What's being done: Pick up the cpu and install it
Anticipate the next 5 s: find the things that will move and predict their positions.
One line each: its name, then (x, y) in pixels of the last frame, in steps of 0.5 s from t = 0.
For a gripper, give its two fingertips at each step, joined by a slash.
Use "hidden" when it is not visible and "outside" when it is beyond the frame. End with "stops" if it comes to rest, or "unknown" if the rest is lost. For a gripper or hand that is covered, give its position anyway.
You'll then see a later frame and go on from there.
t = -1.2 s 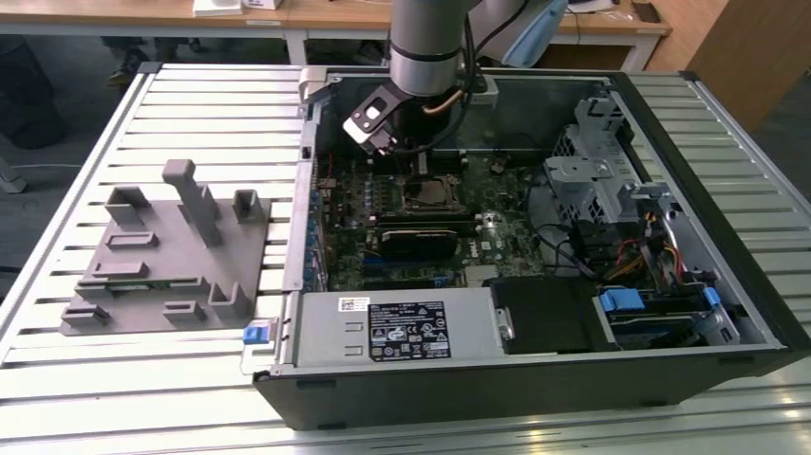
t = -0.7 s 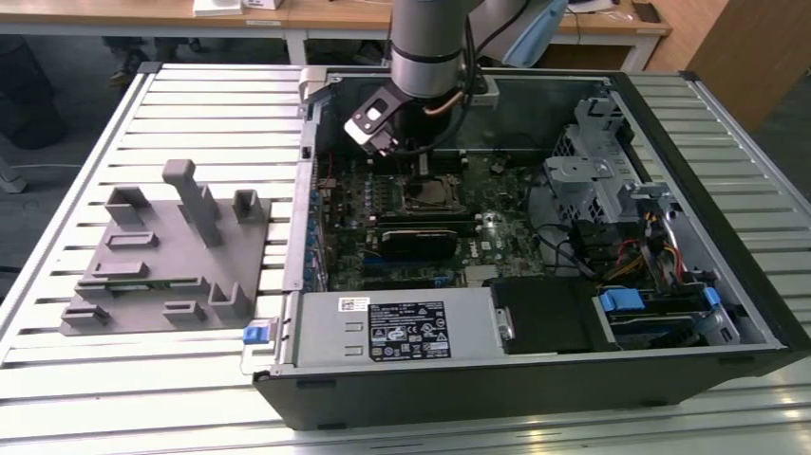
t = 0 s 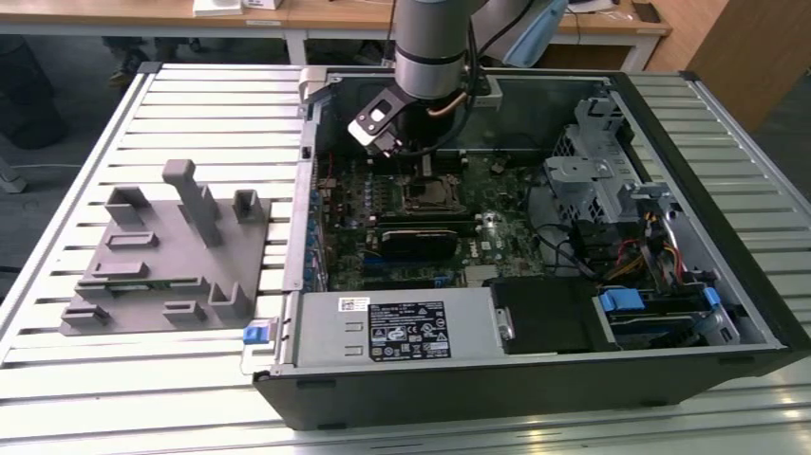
gripper: (416, 195)/(416, 195) (418, 195)/(418, 195) (421, 194)/(421, 194) (421, 191)/(421, 191) (423, 190)/(423, 190) (429, 190)/(429, 190) (434, 190)/(433, 190) (435, 190)/(435, 190) (435, 188)/(435, 188) (436, 186)/(436, 185) (437, 179)/(436, 179)

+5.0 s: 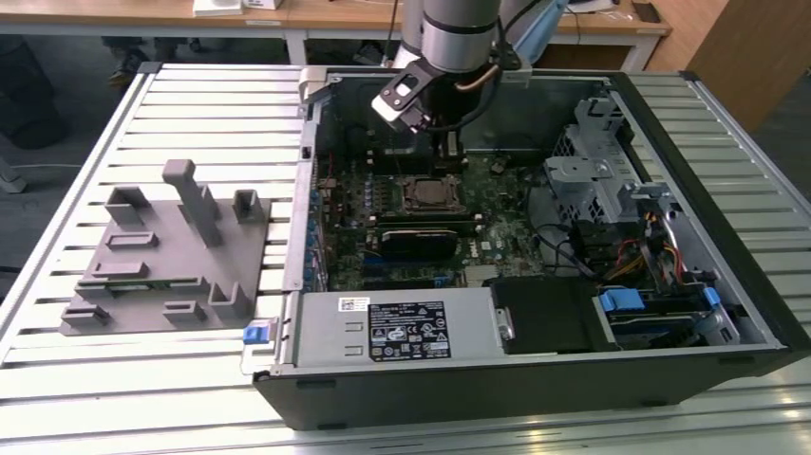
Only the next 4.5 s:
gripper: (437, 179)/(436, 179) (438, 171)/(438, 171) (439, 164)/(439, 163) (440, 157)/(440, 157) stops

